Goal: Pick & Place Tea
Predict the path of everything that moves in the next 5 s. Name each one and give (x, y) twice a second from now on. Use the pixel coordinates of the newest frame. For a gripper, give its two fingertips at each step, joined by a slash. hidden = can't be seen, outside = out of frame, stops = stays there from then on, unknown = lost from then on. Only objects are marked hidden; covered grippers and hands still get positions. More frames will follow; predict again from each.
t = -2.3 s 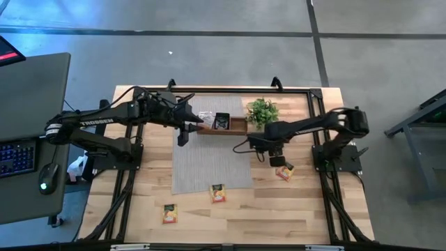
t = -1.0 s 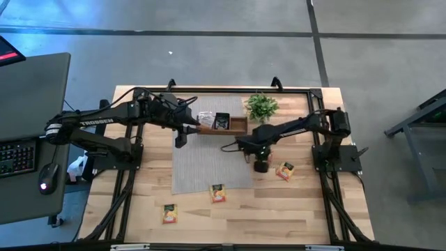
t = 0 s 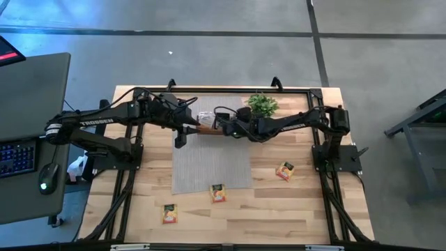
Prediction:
red and yellow tea packet: (285, 171) (285, 171) (285, 171) hidden hidden hidden hidden (229, 130) hidden hidden hidden
robot's right gripper: (237, 117)/(237, 117) (236, 115)/(239, 114) (222, 121)/(225, 119) (250, 159)/(253, 154) (292, 169)/(296, 162) (289, 168)/(293, 162) (283, 161)/(283, 160) (234, 129)/(234, 128) (239, 114)/(239, 114) (239, 116)/(239, 112) (234, 125)/(234, 119)

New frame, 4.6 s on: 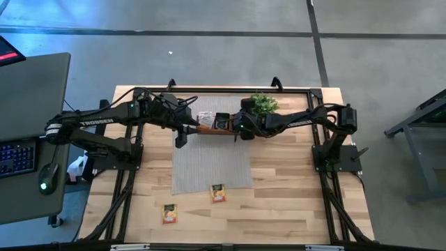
red and yellow tea packet: (218, 193) (218, 193) (218, 193) (218, 193) (215, 192) hidden hidden hidden hidden (239, 121) (239, 121)
robot's left gripper: (199, 125)/(200, 131) (199, 126)/(200, 131) (199, 126)/(199, 131) (198, 131)/(198, 136) (198, 131)/(198, 137) (198, 131)/(198, 137) (198, 128)/(198, 134) (198, 128)/(198, 133) (197, 129)/(197, 135) (185, 162)/(185, 168) (171, 194)/(171, 200)
robot's right gripper: (239, 116)/(239, 111) (233, 128)/(233, 122) (218, 169)/(217, 162) (218, 192)/(217, 184) (222, 190)/(221, 186) (222, 174)/(222, 173) (235, 117)/(235, 116) (239, 119)/(239, 118) (238, 122)/(238, 117) (227, 141)/(228, 134) (222, 147)/(222, 140)

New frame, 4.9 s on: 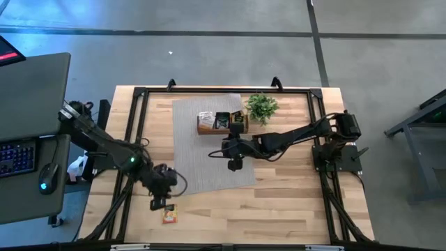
red and yellow tea packet: (169, 213) (169, 213) (174, 214) (176, 214) (186, 209) (188, 211) (188, 211) (189, 209) hidden hidden hidden
robot's left gripper: (171, 192)/(171, 197) (169, 204)/(170, 210) (172, 205)/(173, 210) (176, 203)/(176, 204) (185, 194)/(185, 199) (185, 197)/(185, 206) (185, 203)/(187, 212) (186, 203)/(189, 211) (194, 183)/(198, 192) (202, 164)/(205, 173) (190, 178)/(192, 187)
robot's right gripper: (222, 147)/(222, 140) (218, 145)/(218, 139) (216, 142)/(216, 135) (213, 150)/(212, 144) (209, 154)/(208, 147) (210, 154)/(209, 148) (210, 154)/(209, 148) (209, 154)/(208, 147) (219, 187)/(216, 181) (212, 187)/(212, 185) (200, 195)/(200, 195)

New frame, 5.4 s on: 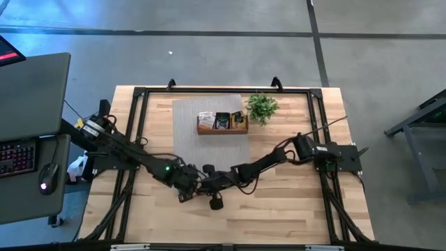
red and yellow tea packet: (196, 190) (197, 191) (202, 183) hidden (236, 125) stops
robot's left gripper: (188, 177)/(190, 186) (189, 183)/(190, 189) (191, 182)/(191, 182) (210, 149)/(210, 149) (231, 121)/(231, 121) (235, 118)/(235, 118) (235, 117)/(235, 121) (220, 111)/(222, 119) (180, 119)/(183, 126) (170, 133)/(169, 141) (176, 136)/(175, 144)
robot's right gripper: (198, 193)/(198, 193) (200, 191)/(200, 191) (206, 184)/(206, 184) (256, 154)/(256, 154) (263, 152)/(263, 152) (263, 153)/(263, 153) (263, 152)/(263, 152) (261, 150)/(261, 150) (276, 142)/(276, 142) (278, 152)/(278, 152) (281, 147)/(281, 147)

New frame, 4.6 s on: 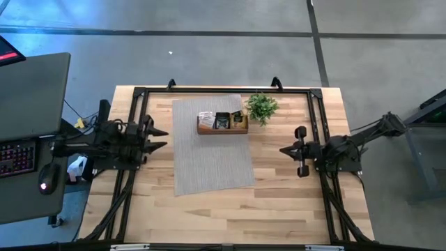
robot's left gripper: (169, 134)/(168, 143) (177, 137)/(176, 145) stops
robot's right gripper: (279, 151)/(279, 151) (281, 151)/(281, 151) (279, 153)/(279, 153) (280, 162)/(280, 161) stops

